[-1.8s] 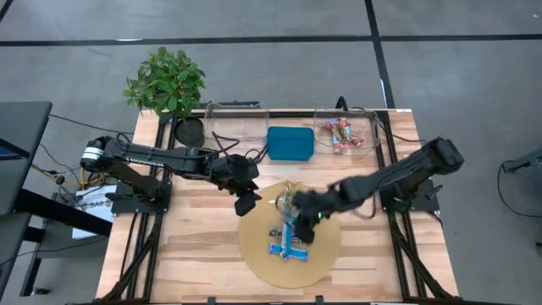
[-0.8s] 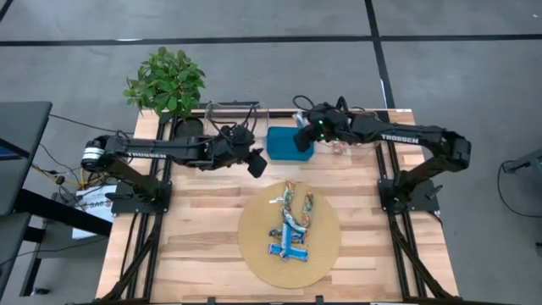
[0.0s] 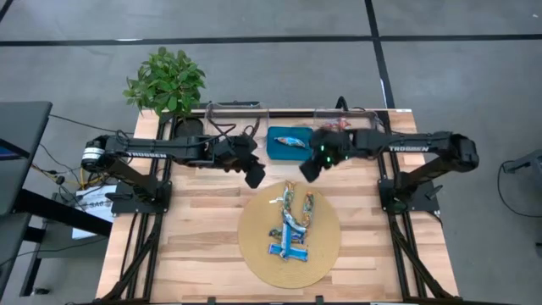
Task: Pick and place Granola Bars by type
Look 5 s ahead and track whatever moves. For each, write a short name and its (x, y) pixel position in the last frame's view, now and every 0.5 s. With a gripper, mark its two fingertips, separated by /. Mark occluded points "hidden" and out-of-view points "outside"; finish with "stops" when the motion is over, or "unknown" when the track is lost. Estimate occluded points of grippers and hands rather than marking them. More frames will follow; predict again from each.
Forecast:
teal and brown granola bar: (308, 209) (308, 209) (309, 209) hidden hidden hidden (296, 141) (292, 145) (288, 149) stops
robot's left gripper: (259, 159)/(264, 166) (253, 183)/(255, 192) (247, 188)/(248, 197) (247, 188)/(247, 197) (252, 180)/(254, 190) (255, 151)/(260, 160) (252, 146)/(259, 153) (254, 160)/(258, 168) (248, 175)/(250, 185) (247, 181)/(248, 191) (247, 181)/(248, 191)
robot's right gripper: (303, 171)/(309, 165) (304, 197)/(312, 194) (303, 213)/(312, 211) (305, 214)/(309, 213) (289, 188)/(290, 187) (301, 143)/(302, 142) (297, 135)/(301, 131) (287, 166)/(293, 159) (286, 209)/(292, 201) (288, 229)/(294, 221) (291, 229)/(294, 225)

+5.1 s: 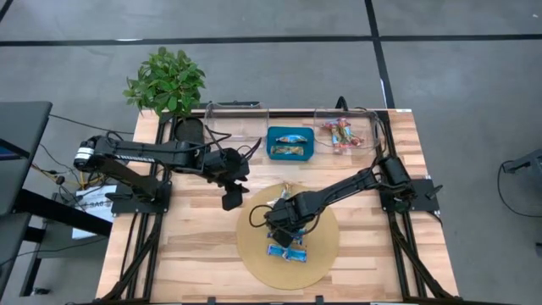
light blue granola bar: (291, 225) (278, 176) (291, 148) (295, 143) stops
robot's left gripper: (247, 181)/(248, 191) (253, 172)/(256, 182) (249, 151)/(255, 160) (248, 151)/(254, 159) (252, 167)/(255, 177) (243, 187)/(243, 197) (237, 190)/(236, 200) stops
robot's right gripper: (291, 227)/(292, 226) (279, 185)/(279, 184) (290, 137)/(291, 137) (290, 135)/(296, 130) (281, 159)/(289, 152) (282, 185)/(291, 180) (284, 194)/(293, 191) (281, 203)/(290, 200) (281, 203)/(289, 199) (279, 199)/(287, 197) (278, 196)/(284, 195)

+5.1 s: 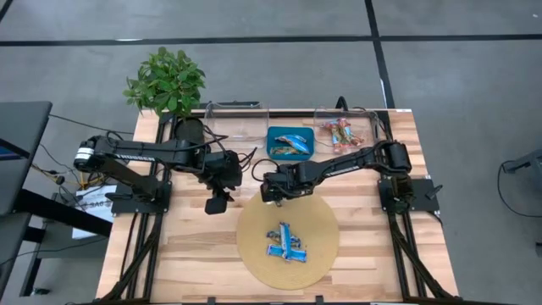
teal and brown granola bar: (282, 192) (282, 192) (281, 193) (279, 186) (276, 171) hidden (290, 144) (288, 149) stops
robot's left gripper: (234, 191)/(233, 201) (233, 191)/(231, 201) (232, 191)/(230, 201) (231, 191)/(230, 201) (238, 183)/(238, 194) (249, 157)/(253, 167) (248, 155)/(253, 164) (250, 166)/(254, 175) (252, 195)/(254, 205) (249, 227)/(249, 238) (234, 233)/(233, 244)
robot's right gripper: (277, 196)/(283, 195) (277, 195)/(288, 195) (269, 203)/(280, 203) (275, 199)/(278, 199) (281, 167)/(285, 167) (295, 139)/(299, 138) (294, 141)/(299, 138) (289, 165)/(293, 155) (311, 225)/(311, 212) (291, 248)/(297, 240) (280, 249)/(288, 244)

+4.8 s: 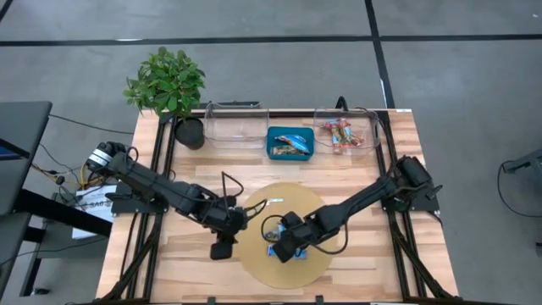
blue granola bar: (285, 241) (278, 230) (271, 218) (270, 197) (276, 168) (276, 165) (276, 165) hidden hidden hidden (241, 125)
robot's left gripper: (238, 231)/(237, 242) (232, 234)/(231, 244) (234, 231)/(233, 242) (251, 195)/(254, 205) (268, 162)/(273, 167) (273, 159)/(279, 163) (279, 157)/(280, 158) (274, 148)/(275, 149) (246, 115)/(247, 116) (237, 103)/(245, 108) (252, 104)/(261, 112)
robot's right gripper: (283, 249)/(290, 243) (280, 244)/(287, 241) (271, 239)/(273, 238) (271, 208)/(271, 206) (275, 176)/(276, 175) (274, 172)/(275, 171) (274, 170)/(274, 169) (277, 168)/(279, 165) (283, 167)/(287, 163) (283, 167)/(287, 163) (288, 174)/(291, 169)

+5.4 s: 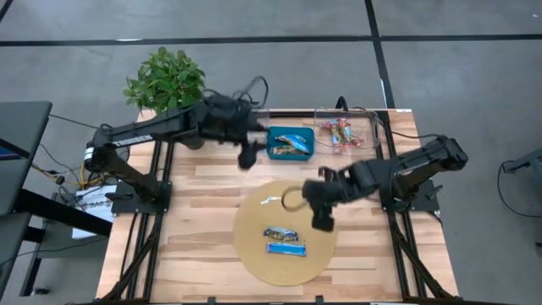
dark blue and brown granola bar: (281, 234) (281, 234) (282, 235) (282, 237) (281, 222) (280, 179) (278, 142) (274, 131) (274, 130) hidden hidden
robot's left gripper: (271, 129)/(274, 143) (257, 189)/(257, 203) (248, 210)/(248, 224) (247, 209)/(248, 223) (247, 207)/(248, 221) (252, 181)/(259, 193) (255, 144)/(265, 148) (262, 127)/(272, 128) (277, 124)/(285, 125) stops
robot's right gripper: (310, 206)/(310, 200) (302, 234)/(302, 228) (294, 240)/(294, 232) (296, 242)/(297, 232) (297, 241)/(297, 240) (289, 204)/(289, 203) (289, 152)/(290, 151) (286, 145)/(286, 145) (282, 144)/(282, 143) (283, 142)/(283, 141) (284, 145)/(287, 141)

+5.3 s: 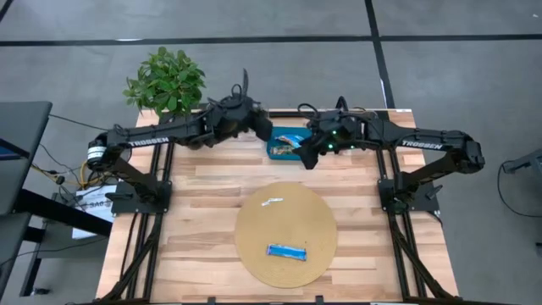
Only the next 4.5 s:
blue granola bar: (286, 252) (286, 252) (286, 252) (286, 252) (286, 252) (286, 252) (286, 252) (284, 253) (283, 226) (283, 198)
robot's left gripper: (265, 112)/(266, 112) (242, 93)/(248, 97) (256, 108)/(263, 115) (258, 200)/(257, 209) (268, 233)/(267, 247) (275, 245)/(274, 259) (277, 240)/(276, 254) (275, 245)/(274, 258) (279, 249)/(279, 254) (261, 183)/(263, 187)
robot's right gripper: (293, 151)/(298, 145) (293, 152)/(298, 145) (293, 155)/(298, 148) (309, 181)/(311, 171) (315, 202)/(316, 192) (324, 211)/(324, 201) (323, 210)/(324, 201) (322, 209)/(322, 200) (322, 209)/(323, 200) (329, 196)/(331, 187)

